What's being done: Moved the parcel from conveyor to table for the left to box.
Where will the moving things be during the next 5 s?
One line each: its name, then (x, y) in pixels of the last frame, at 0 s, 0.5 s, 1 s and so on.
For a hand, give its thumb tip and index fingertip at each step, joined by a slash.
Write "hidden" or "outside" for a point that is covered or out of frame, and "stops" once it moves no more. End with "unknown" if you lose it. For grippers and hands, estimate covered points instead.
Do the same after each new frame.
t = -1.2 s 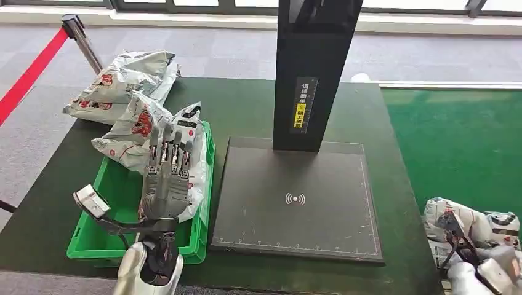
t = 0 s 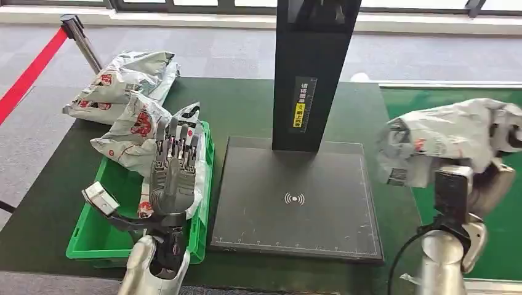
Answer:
white printed plastic parcel: (451, 141) (326, 170) (305, 192) (307, 194) (307, 195) (310, 197) (313, 200) (317, 201) (325, 195) (293, 155) (239, 137)
left robot hand: (174, 158)/(162, 121) (187, 155)/(172, 120) (188, 156)/(174, 121) (193, 158)/(176, 122) (204, 162)/(185, 128) (232, 172)/(231, 151) (261, 181)/(277, 174) (284, 188)/(314, 191) (287, 185)/(315, 187) (260, 158)/(284, 158) (211, 145)/(229, 145)
right robot hand: (459, 157)/(495, 130) (340, 172)/(359, 152) (320, 185)/(328, 164) (335, 177)/(356, 149) (410, 164)/(425, 126) (440, 184)/(460, 146) (469, 205)/(494, 167) (494, 223)/(521, 185) (500, 229)/(521, 192) stops

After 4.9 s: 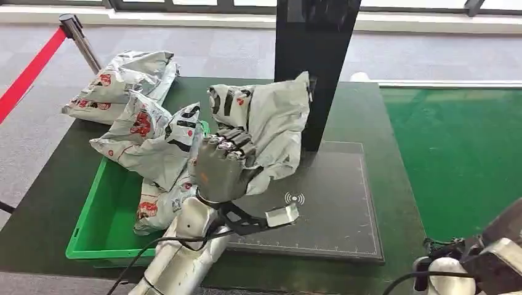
white printed plastic parcel: (255, 137) (175, 137) (94, 137) (106, 143) (115, 147) (108, 147) (102, 147) (95, 164) (137, 170) (136, 172) (135, 174)
left robot hand: (224, 143)/(246, 144) (159, 154)/(162, 148) (95, 166)/(77, 152) (93, 165)/(64, 138) (84, 165)/(28, 127) (80, 158)/(13, 129) (85, 144)/(16, 127) (91, 145)/(30, 125) (162, 162)/(132, 137) (133, 161)/(86, 138) (104, 160)/(41, 139)
right robot hand: (502, 230)/(521, 192) (504, 233)/(521, 194) (506, 237)/(521, 196) (506, 237)/(521, 195) (506, 237)/(521, 195) (507, 238)/(521, 196) (508, 239)/(521, 197) (509, 240)/(521, 199) (517, 256)/(521, 216) stops

